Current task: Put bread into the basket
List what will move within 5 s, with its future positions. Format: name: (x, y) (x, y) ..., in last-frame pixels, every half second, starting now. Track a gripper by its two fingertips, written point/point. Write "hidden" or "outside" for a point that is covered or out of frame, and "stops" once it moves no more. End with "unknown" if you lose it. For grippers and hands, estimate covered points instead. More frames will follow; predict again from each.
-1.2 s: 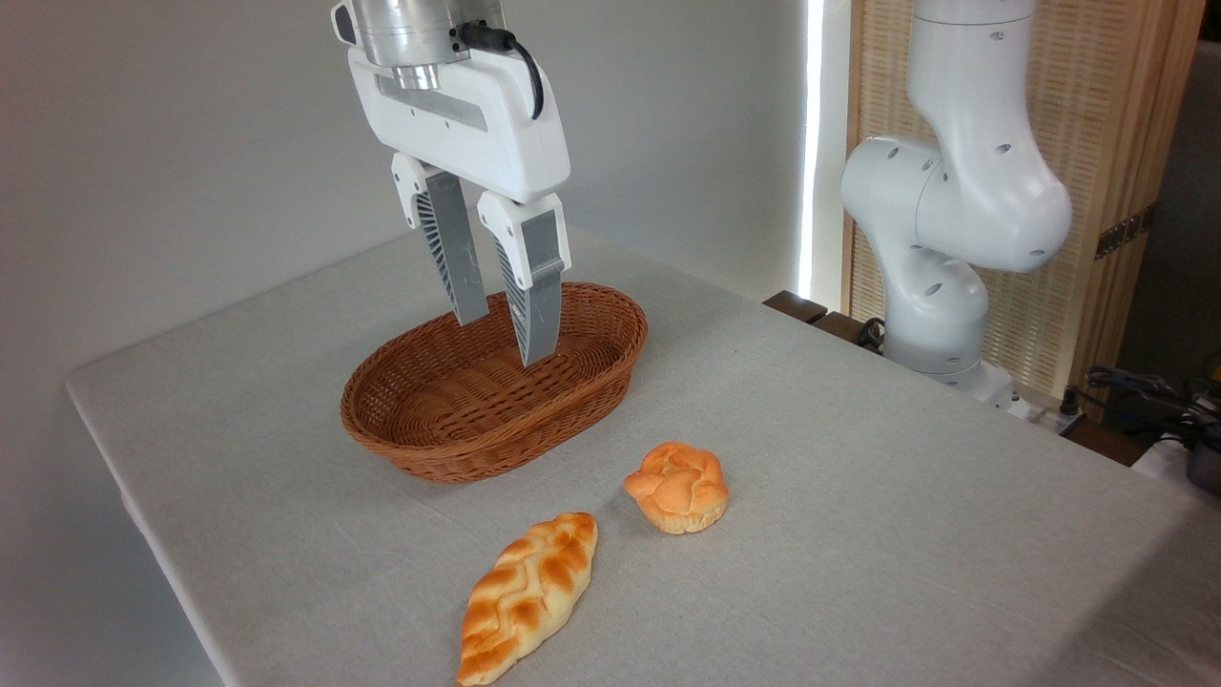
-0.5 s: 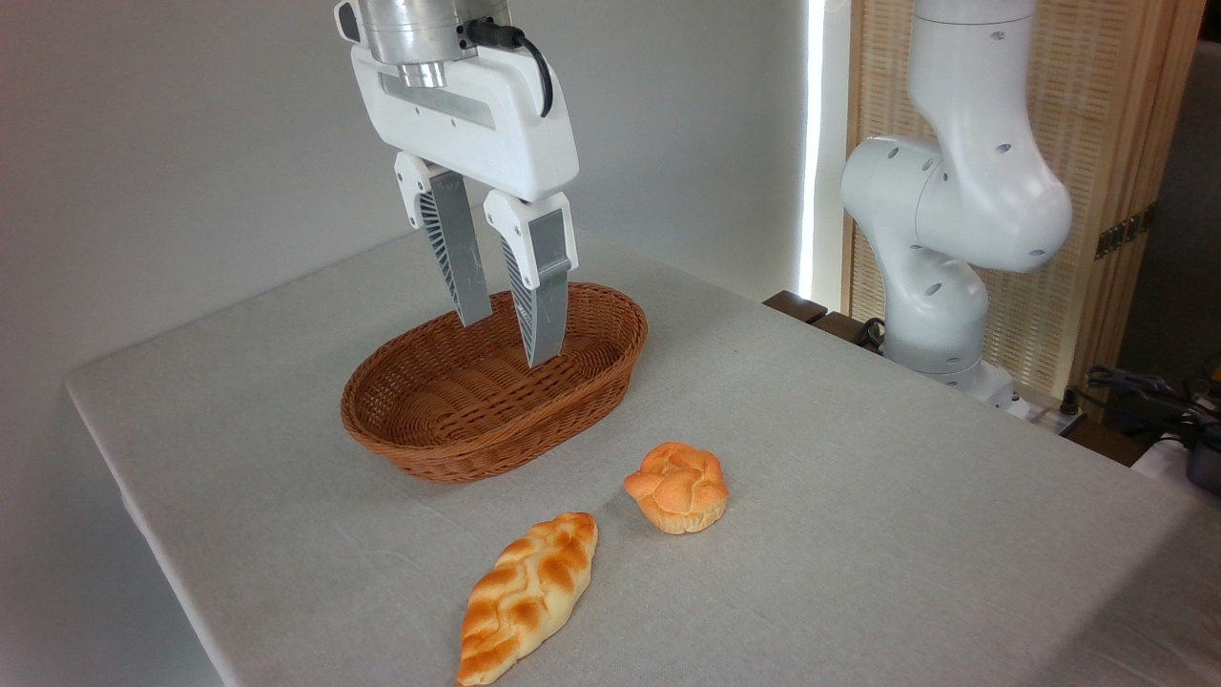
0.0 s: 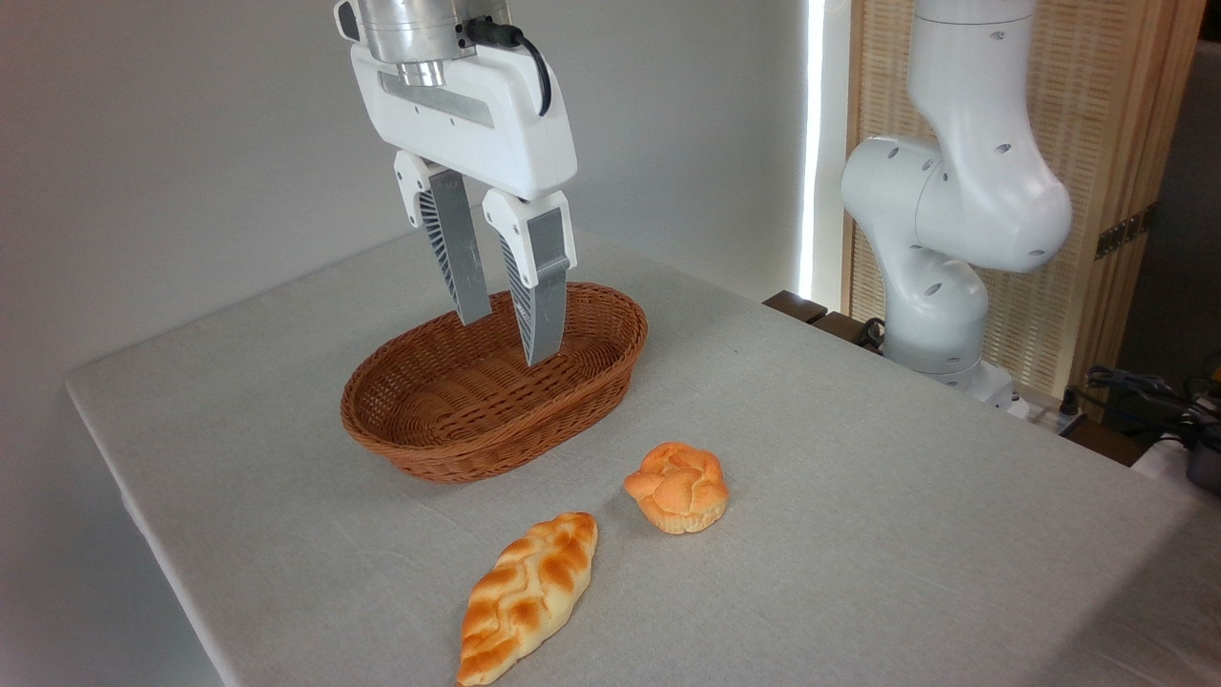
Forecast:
long braided bread loaf: (528, 595) (528, 595) (528, 595) (527, 595) (521, 591) (514, 587) (509, 586) (500, 515) (479, 364) (451, 318) (453, 352)
robot gripper: (475, 321)/(544, 363) (475, 324)/(546, 365) (464, 398)/(544, 435) (471, 510)/(554, 544) (498, 572)/(574, 607) (498, 575)/(564, 607) (504, 576)/(547, 599) (493, 503)/(537, 523) (478, 356)/(515, 373) (458, 309)/(477, 323) (448, 317)/(479, 337)

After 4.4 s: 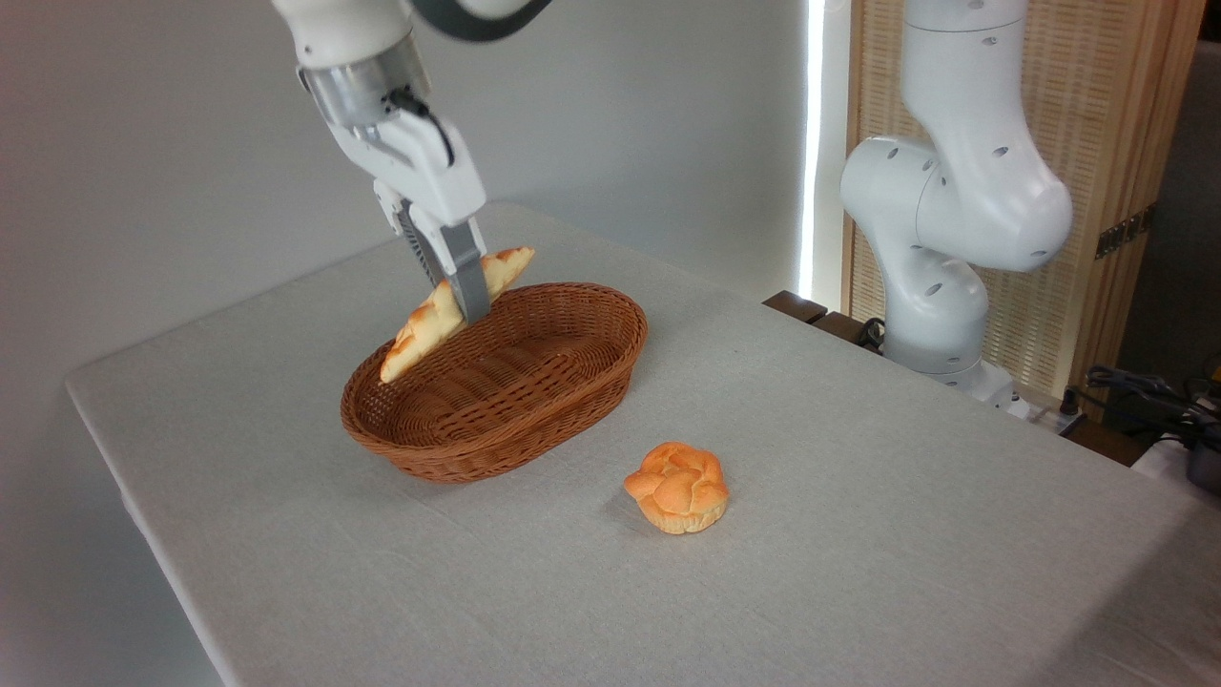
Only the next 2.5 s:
long braided bread loaf: (450, 311) (452, 345) (454, 380) (456, 414) stops
robot gripper: (460, 307)/(477, 321) (450, 315)/(479, 335) (441, 324)/(481, 349) (431, 332)/(483, 363) (448, 318)/(503, 353) (464, 304)/(524, 343)

